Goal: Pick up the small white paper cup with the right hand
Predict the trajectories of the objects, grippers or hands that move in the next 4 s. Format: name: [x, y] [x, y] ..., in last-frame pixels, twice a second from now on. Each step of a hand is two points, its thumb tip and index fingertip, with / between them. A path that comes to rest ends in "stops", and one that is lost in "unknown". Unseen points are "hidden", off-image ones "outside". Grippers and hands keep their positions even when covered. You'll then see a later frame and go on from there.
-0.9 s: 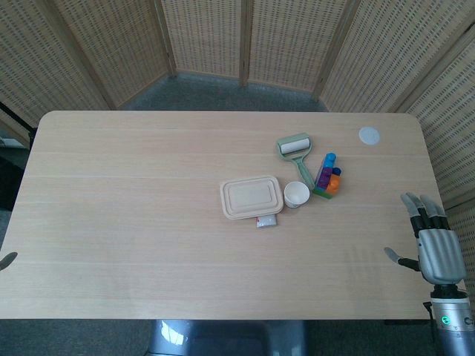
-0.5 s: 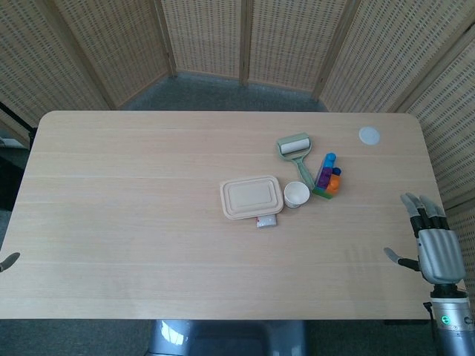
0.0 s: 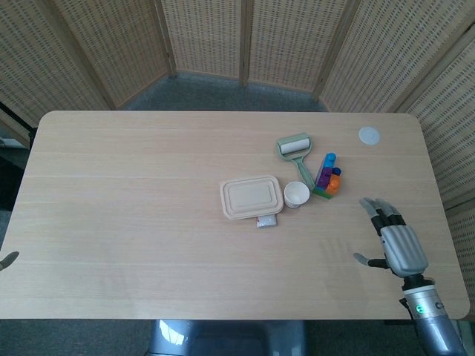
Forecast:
small white paper cup: [296, 194] [296, 194] [296, 194] [296, 194] [296, 194] [297, 196] [299, 197] [299, 187] [298, 177]
right robot hand: [355, 254]/[361, 200] [310, 242]/[303, 192] [285, 226]/[272, 179] [290, 213]/[279, 168] [295, 212]/[286, 172] [298, 211]/[291, 178] [300, 210]/[295, 180] [300, 201]/[293, 169] [298, 192]/[290, 158]

